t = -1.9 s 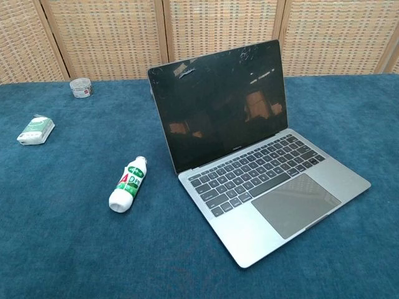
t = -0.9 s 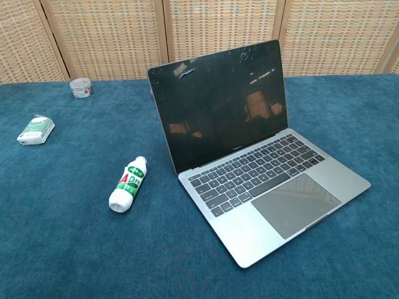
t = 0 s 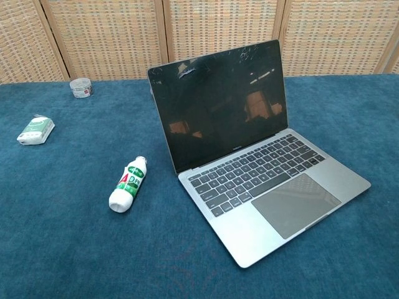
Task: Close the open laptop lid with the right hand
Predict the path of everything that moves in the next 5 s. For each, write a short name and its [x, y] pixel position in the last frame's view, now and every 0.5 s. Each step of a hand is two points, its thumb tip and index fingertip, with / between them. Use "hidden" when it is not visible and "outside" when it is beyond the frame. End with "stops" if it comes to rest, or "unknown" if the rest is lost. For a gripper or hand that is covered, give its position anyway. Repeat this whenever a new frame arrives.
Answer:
right robot hand: outside outside [313, 10]/[267, 17] [276, 13]/[240, 21] [238, 18]/[208, 27] [211, 30]/[188, 39] [209, 33]/[188, 40] [210, 39]/[191, 46] [211, 50]/[193, 55] [211, 49]/[199, 57] [217, 46]/[208, 55]

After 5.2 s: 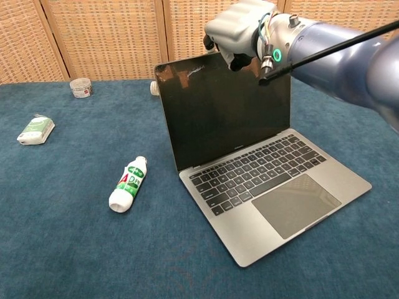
silver laptop: [251, 150] [255, 148] [258, 148] [260, 149] [262, 150] [265, 153] [267, 158] [270, 165] [273, 174] [276, 182] [276, 184]
right robot hand: [221, 45]/[212, 54] [238, 43]/[229, 51] [251, 44]/[242, 52] [260, 44]/[250, 52] [273, 48]/[261, 57] [289, 52]/[275, 62] [308, 55]/[293, 69] [329, 67]/[311, 82] [356, 84]/[336, 100] [377, 105]/[354, 121] [378, 128]/[354, 142]

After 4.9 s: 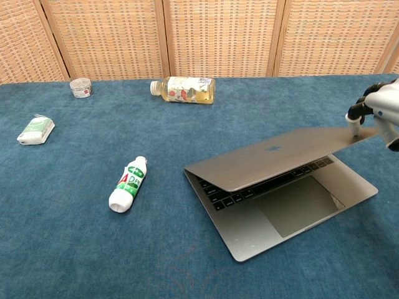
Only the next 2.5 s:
right robot hand: [380, 119]/[355, 134] [370, 163]/[347, 173] [363, 184]/[341, 193] [360, 193]/[338, 201] [366, 169]/[343, 178] [380, 80]/[398, 52]

